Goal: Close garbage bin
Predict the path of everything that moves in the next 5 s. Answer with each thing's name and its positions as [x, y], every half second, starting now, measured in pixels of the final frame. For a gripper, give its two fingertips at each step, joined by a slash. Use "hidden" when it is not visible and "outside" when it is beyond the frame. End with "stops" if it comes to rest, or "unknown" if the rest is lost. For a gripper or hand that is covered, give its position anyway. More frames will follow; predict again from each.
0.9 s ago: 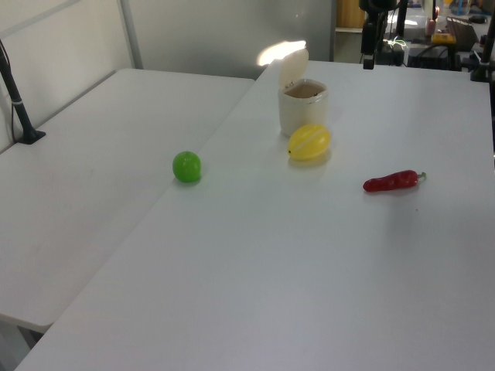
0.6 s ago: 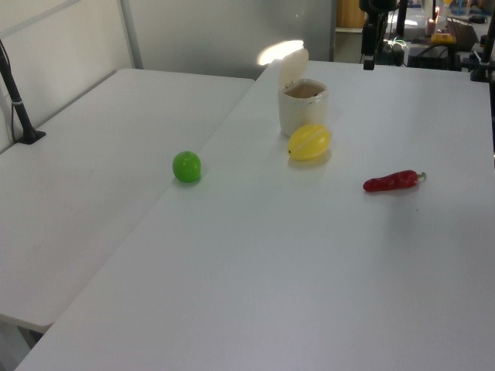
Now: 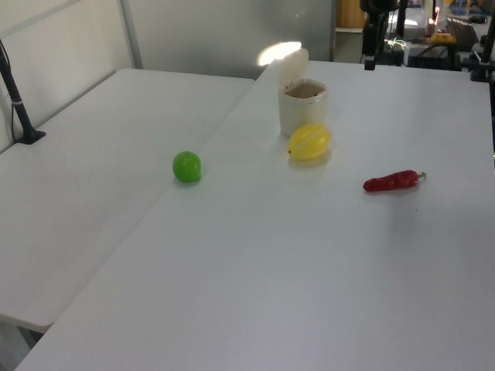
white garbage bin lid: [293, 70] [293, 70] [293, 70] [293, 70] [293, 70] [293, 70] [293, 70] [293, 70] [297, 74] [302, 83] [303, 87]
gripper: [378, 52]/[369, 69] [375, 63]/[372, 70] [374, 68]/[374, 68] [361, 59]/[361, 60] [330, 42]/[330, 42] [306, 32]/[306, 32] [296, 37]/[296, 37] [294, 43]/[294, 43] [301, 64]/[301, 64] [307, 82]/[307, 82] [311, 88]/[310, 89]

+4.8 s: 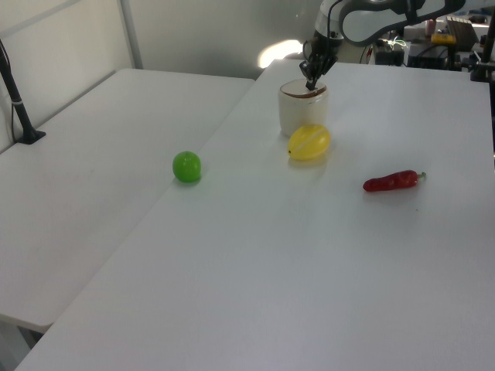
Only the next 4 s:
gripper: [310, 88]/[309, 88] [313, 88]/[312, 88] [313, 91]/[313, 91] [313, 92]/[313, 92] [313, 92]/[313, 92] [317, 75]/[317, 75] [336, 66]/[335, 66] [358, 72]/[358, 72] [373, 62]/[367, 75]

